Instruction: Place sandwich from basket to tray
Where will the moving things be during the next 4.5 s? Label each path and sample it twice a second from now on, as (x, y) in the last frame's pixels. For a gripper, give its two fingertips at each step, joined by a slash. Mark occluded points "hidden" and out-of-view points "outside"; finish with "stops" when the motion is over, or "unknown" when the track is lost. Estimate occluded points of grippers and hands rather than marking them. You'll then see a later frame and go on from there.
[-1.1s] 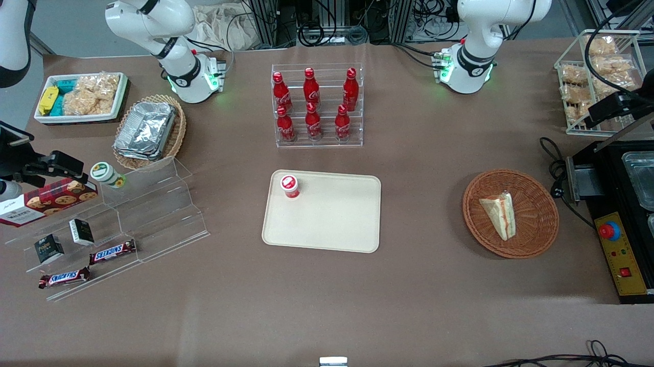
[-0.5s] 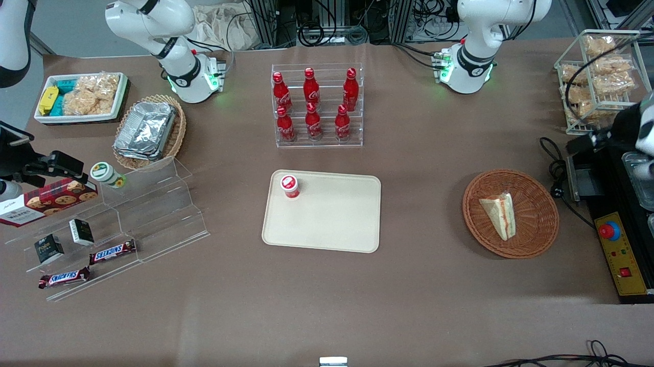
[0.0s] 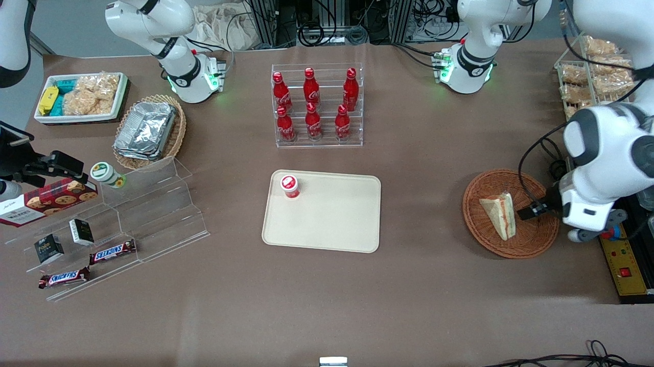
wrapped triangular sandwich: (499, 215) (499, 215) (501, 217) (531, 189) (463, 158) (404, 156) hidden hidden (353, 218) (353, 218)
gripper: (522, 220)/(548, 205) (497, 223)/(520, 210) (500, 220)/(509, 215) (529, 189)/(537, 185) (452, 142)/(460, 139) (374, 174)/(380, 171) (358, 210)/(363, 207) (353, 218)/(361, 212) (377, 232)/(398, 209) (470, 208)/(497, 186)

